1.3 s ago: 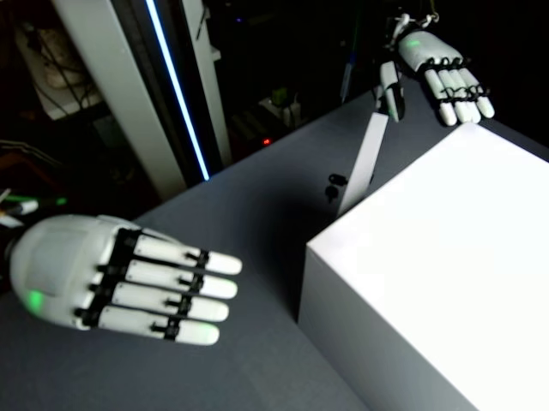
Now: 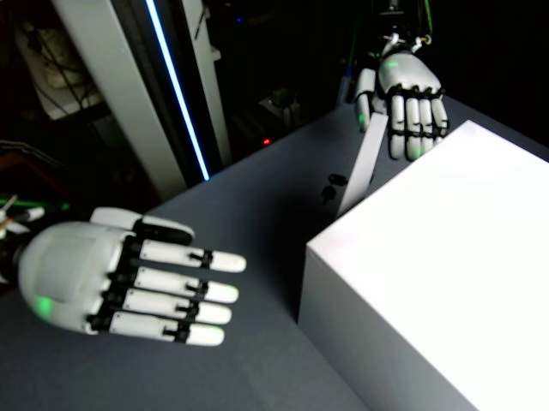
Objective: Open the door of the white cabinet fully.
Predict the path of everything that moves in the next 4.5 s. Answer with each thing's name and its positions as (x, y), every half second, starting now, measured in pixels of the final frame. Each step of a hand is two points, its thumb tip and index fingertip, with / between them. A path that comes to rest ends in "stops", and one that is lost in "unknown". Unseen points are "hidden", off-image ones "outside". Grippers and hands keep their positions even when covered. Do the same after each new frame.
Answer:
white cabinet door: (353, 197) (349, 196) (338, 195) (324, 196) (305, 200) (285, 209) (269, 217) (263, 221) stops
right robot hand: (363, 131)/(396, 158) (353, 136)/(379, 167) (341, 134)/(363, 167) (328, 133)/(342, 168) (305, 140)/(310, 173) (286, 148)/(283, 178) (269, 156)/(261, 182) (256, 163)/(251, 183) (304, 142)/(317, 162) (352, 121)/(383, 141)

